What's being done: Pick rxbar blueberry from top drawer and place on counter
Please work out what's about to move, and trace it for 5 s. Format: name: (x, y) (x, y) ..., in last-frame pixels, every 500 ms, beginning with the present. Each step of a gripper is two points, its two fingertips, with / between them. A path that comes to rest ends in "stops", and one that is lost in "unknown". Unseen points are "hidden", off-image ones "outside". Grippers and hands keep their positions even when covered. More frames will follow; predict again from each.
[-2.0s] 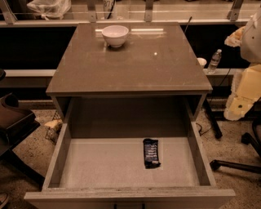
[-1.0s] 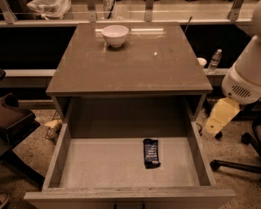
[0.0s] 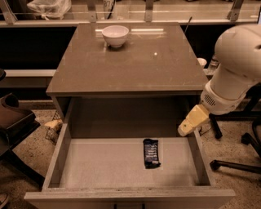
dark blue RXBAR snack bar: (151, 153) (151, 153) (151, 153) (151, 153) (151, 153) (151, 153) (151, 153) (151, 153) (151, 153) (153, 153) (156, 152)
robot gripper with yellow fingers: (180, 133)/(207, 108) (172, 135)/(207, 119) (155, 137)/(201, 133) (147, 139)/(196, 136) (138, 141)/(190, 138) (136, 142)/(189, 139) (133, 147)/(184, 143) (134, 151)/(181, 145) (134, 154)/(178, 148) (137, 156)/(174, 150) (146, 155)/(170, 150)

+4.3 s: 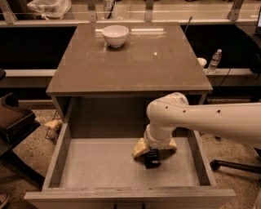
dark blue RXBAR snack bar: (151, 153) (155, 153) (159, 152) (158, 152) (158, 151) (162, 142) (173, 121) (180, 97) (170, 83) (155, 74) (140, 65)
robot gripper with yellow fingers: (134, 157)/(176, 149) (143, 155)/(171, 150) (152, 153)/(167, 151) (151, 154)/(167, 151) (151, 152)/(166, 149) (155, 143)/(169, 140) (167, 123)/(180, 119) (175, 101)/(187, 96) (166, 86)/(178, 81) (150, 77)/(163, 72) (135, 67)/(148, 62)

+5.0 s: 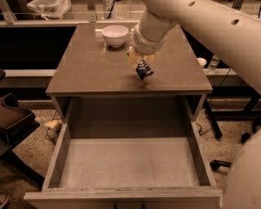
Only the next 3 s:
dark blue RXBAR snack bar: (140, 65) (147, 66) (153, 66) stops
robot gripper with yellow fingers: (135, 67)/(148, 62) (141, 69)/(156, 65) (146, 70)/(163, 67) (147, 70)/(163, 68) (145, 70)/(162, 68) (143, 69)/(167, 68) (135, 68)/(181, 67)

